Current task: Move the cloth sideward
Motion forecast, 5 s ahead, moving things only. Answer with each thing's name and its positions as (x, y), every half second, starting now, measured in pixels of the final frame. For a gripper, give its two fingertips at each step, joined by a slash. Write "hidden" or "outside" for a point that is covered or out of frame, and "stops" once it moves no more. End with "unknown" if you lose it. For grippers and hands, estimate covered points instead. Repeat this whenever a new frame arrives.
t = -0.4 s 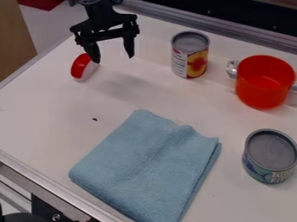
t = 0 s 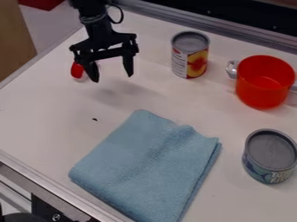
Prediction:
light blue folded cloth: (148, 167) (148, 167) (148, 167) (148, 166) (147, 164) (126, 151) (96, 147) (81, 148) (80, 143) (77, 141) (77, 141)
black robot gripper: (96, 82)/(130, 76) (113, 109)/(137, 105) (130, 135)/(145, 134) (143, 158)/(151, 158) (143, 163)/(150, 163) (124, 152)/(131, 152) (94, 148)/(101, 148) (78, 149)/(85, 149) (70, 132)/(91, 132) (62, 106)/(102, 102) (65, 94)/(107, 87)

